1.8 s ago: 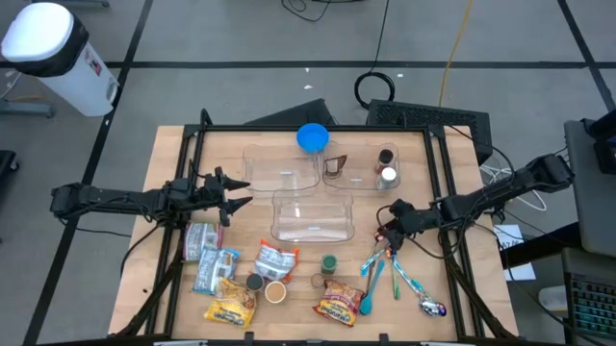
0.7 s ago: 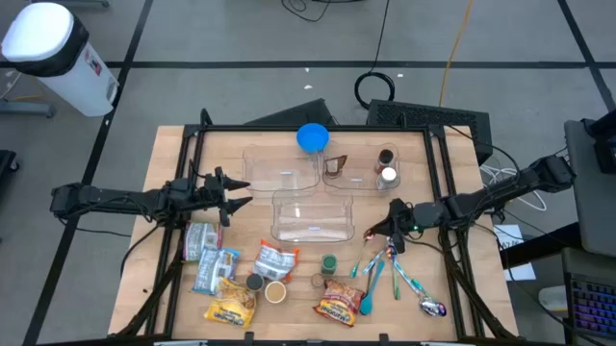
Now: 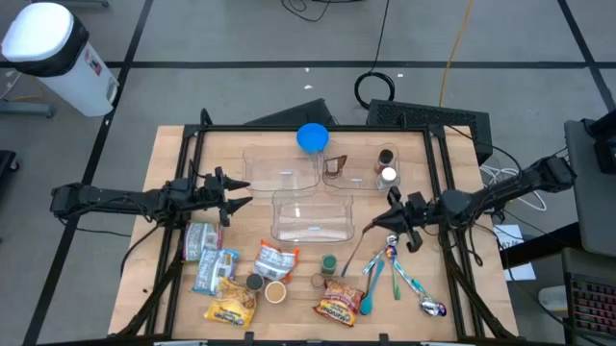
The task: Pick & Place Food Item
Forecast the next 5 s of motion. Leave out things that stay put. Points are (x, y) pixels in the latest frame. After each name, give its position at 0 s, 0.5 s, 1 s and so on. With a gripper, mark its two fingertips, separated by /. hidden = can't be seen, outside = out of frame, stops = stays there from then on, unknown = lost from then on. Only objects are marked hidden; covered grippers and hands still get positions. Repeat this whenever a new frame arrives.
copper spoon with teal handle: (358, 248) (321, 206) (305, 198) (308, 207) stops
silver spoon with patterned blue handle: (414, 286) (414, 286) (414, 286) (414, 286) (414, 286) (414, 286) (414, 286) (413, 278) (411, 270) (394, 260) (364, 232)
iridescent purple spoon: (429, 298) (429, 298) (429, 298) (429, 298) (429, 298) (429, 298) (429, 298) (436, 295) (443, 292) stops
robot's right gripper: (372, 220)/(372, 219) (340, 192)/(340, 192) (307, 192)/(307, 192) (310, 201)/(311, 197) (341, 222)/(345, 208) (393, 271)/(397, 260) (397, 270)/(401, 261) (402, 267)/(405, 261) (399, 263)/(400, 262) (375, 254)/(375, 252) (339, 225)/(339, 222)

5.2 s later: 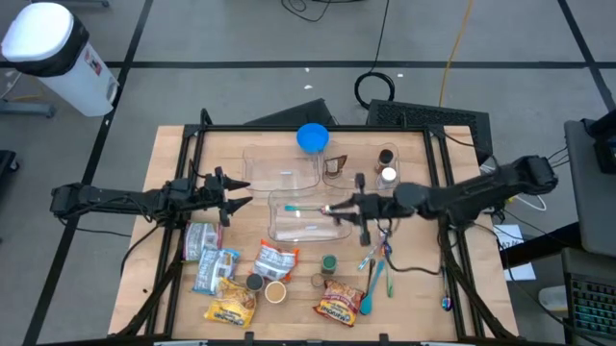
silver spoon with patterned blue handle: (351, 216) (335, 206) (333, 206) (314, 217) (308, 224) stops
iridescent purple spoon: (446, 290) (446, 290) (446, 290) (446, 290) (446, 290) (446, 290) (446, 290) (446, 290) (446, 290) (439, 289) (431, 287)
robot's right gripper: (328, 211)/(328, 209) (312, 201)/(312, 198) (312, 203)/(312, 199) (312, 203)/(313, 193) (350, 260)/(348, 242) (420, 295)/(428, 287) (436, 297)/(445, 292) (397, 293)/(397, 292) (435, 312)/(435, 312) (455, 305)/(455, 305) (430, 302)/(430, 302)

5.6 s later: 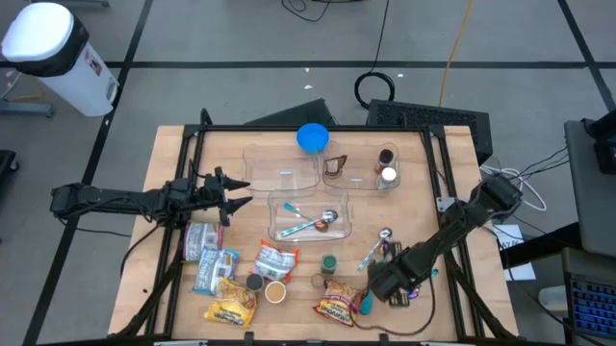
iridescent purple spoon: (422, 284) hidden hidden hidden hidden (356, 244) (341, 222) (330, 206) (319, 209) stops
robot's right gripper: (389, 278)/(389, 278) (402, 292)/(401, 280) (419, 298)/(419, 285) (415, 283)/(415, 279) (406, 282)/(406, 282) (348, 256)/(348, 255) (311, 215)/(311, 214) (308, 203)/(308, 201) (307, 204)/(308, 198) (318, 254)/(313, 237) (325, 268)/(321, 246)

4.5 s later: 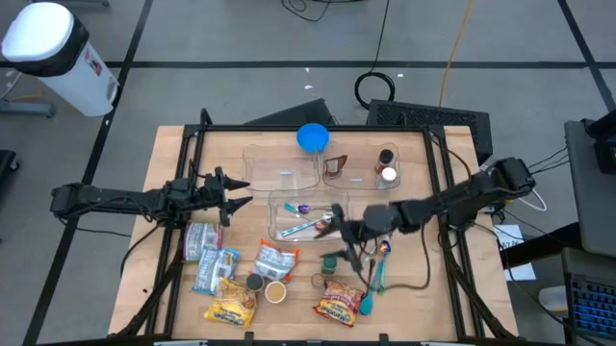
green-lidded spice jar: (328, 264) (328, 264) (328, 268) (328, 268) (328, 265) (328, 263) (328, 261) (340, 229) (352, 180) (353, 164) (352, 160)
robot's right gripper: (318, 254)/(313, 237) (325, 268)/(321, 246) (327, 274)/(323, 252) (326, 274)/(321, 252) (327, 274)/(322, 253) (328, 271)/(324, 252) (327, 268)/(324, 255) (343, 237)/(341, 222) (353, 170)/(358, 159) (346, 166)/(351, 156) (341, 163)/(347, 154)

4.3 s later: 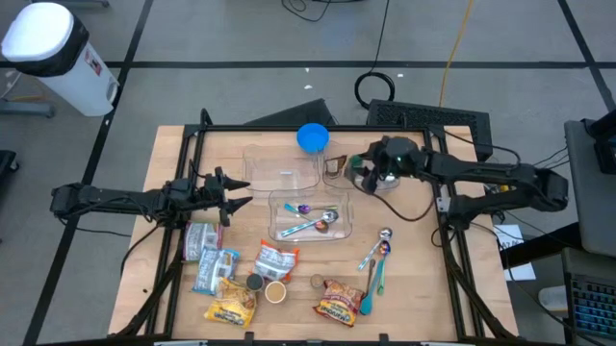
robot's right gripper: (351, 166)/(355, 156) (341, 168)/(346, 159) (346, 153)/(353, 145) (348, 152)/(355, 144) (348, 155)/(357, 145) (341, 160)/(349, 145) (326, 238)/(327, 216) (315, 286)/(311, 265) (319, 295)/(315, 276) (318, 290)/(316, 274) (315, 286)/(314, 275)

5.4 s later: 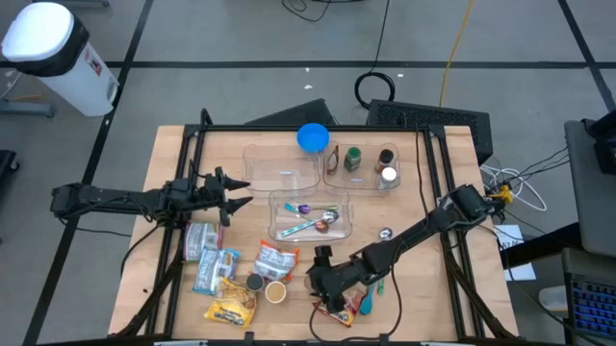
small clear shaker: (311, 282) (312, 282) (334, 248) (351, 205) (357, 173) (359, 167) stops
robot's right gripper: (310, 293)/(307, 273) (309, 290)/(306, 275) (322, 272)/(321, 260) (349, 185)/(354, 175) (353, 168)/(358, 161) (358, 164)/(363, 157) (353, 168)/(362, 155) (355, 194)/(358, 177) (369, 260)/(363, 242) (369, 264)/(364, 251) (366, 254)/(365, 250)

